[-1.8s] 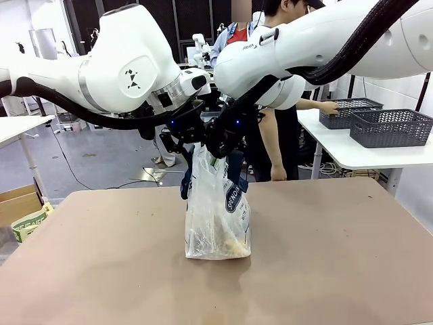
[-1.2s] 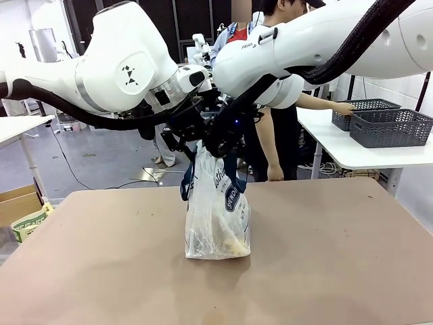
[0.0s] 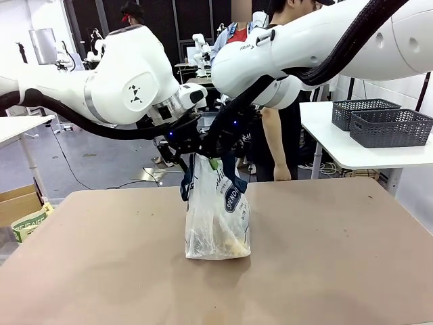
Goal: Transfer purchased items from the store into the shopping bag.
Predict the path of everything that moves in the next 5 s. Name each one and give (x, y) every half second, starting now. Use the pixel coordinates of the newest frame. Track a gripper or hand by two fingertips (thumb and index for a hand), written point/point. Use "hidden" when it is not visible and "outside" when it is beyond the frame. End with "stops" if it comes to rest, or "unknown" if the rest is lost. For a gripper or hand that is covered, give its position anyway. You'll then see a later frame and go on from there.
white shopping bag with blue handles: (216, 202) (216, 201) (216, 200) (216, 200) (216, 199) (216, 199) (216, 199) (216, 199) (216, 199) (216, 198) (211, 189)
hand on the right: (275, 181)/(280, 186) (272, 181)/(276, 185) (268, 179)/(272, 183) (260, 171)/(263, 178) (252, 163)/(254, 173) (248, 164)/(251, 173) (247, 168)/(251, 175) (245, 167)/(251, 175) (246, 167)/(251, 176) (248, 169)/(251, 177) (250, 171)/(255, 177)
robot's left gripper: (216, 169)/(188, 172) (211, 171)/(197, 172) (205, 170)/(204, 170) (204, 170)/(203, 170) (205, 171)/(204, 171) (205, 171)/(204, 171) (205, 171)/(204, 171) (205, 171)/(204, 171) (205, 171)/(204, 171) (204, 169)/(204, 169) (204, 161)/(203, 161)
robot's right gripper: (210, 166)/(209, 166) (210, 166)/(209, 166) (208, 165)/(208, 165) (208, 165)/(208, 165) (219, 154)/(207, 149) (244, 143)/(220, 133) (273, 147)/(253, 145) (285, 140)/(272, 147) (284, 142)/(271, 149) (284, 141)/(271, 148) (281, 123)/(267, 129)

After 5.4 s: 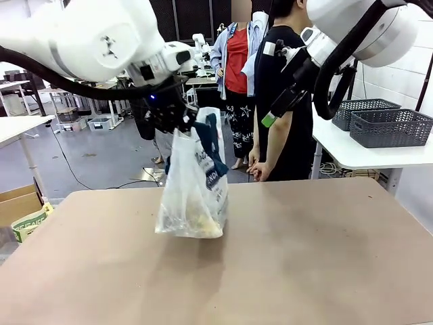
white shopping bag with blue handles: (195, 177) (157, 175) (102, 188) (116, 189) (104, 182) (86, 171) (66, 172) (64, 190) (64, 199) stops
hand on the left: (254, 165)/(250, 168) (254, 164)/(250, 167) (256, 162)/(252, 166) (255, 162)/(250, 166) (255, 162)/(250, 165) (255, 162)/(250, 166) (252, 163)/(248, 167) (249, 162)/(244, 165) (248, 162)/(244, 165) (244, 162)/(240, 165) (244, 162)/(239, 165)
hand on the right: (247, 171)/(254, 176) (248, 171)/(254, 175) (249, 169)/(253, 173) (246, 168)/(251, 173) (248, 167)/(252, 173) (247, 170)/(252, 174) (244, 169)/(250, 174) (240, 167)/(248, 173) (239, 167)/(246, 173) stops
robot's left gripper: (187, 144)/(187, 144) (143, 137)/(142, 137) (95, 143)/(94, 143) (98, 146)/(97, 146) (93, 141)/(92, 141) (66, 133)/(65, 133) (51, 139)/(50, 139) (42, 161)/(41, 161) (40, 179)/(39, 179) (41, 175)/(40, 175) (48, 175)/(35, 174)

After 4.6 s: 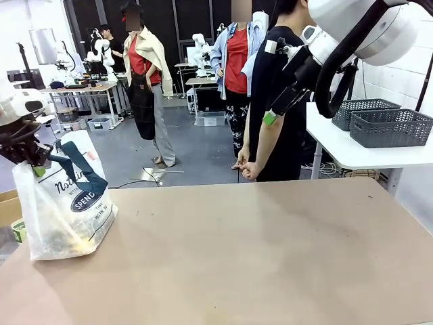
robot's left gripper: (41, 175)/(40, 175) (48, 174)/(32, 173) (49, 164)/(16, 163) (48, 161)/(13, 159) (48, 162)/(13, 160) (53, 157)/(20, 154) (81, 142)/(62, 134) (99, 131)/(93, 122) (96, 133)/(97, 122) stops

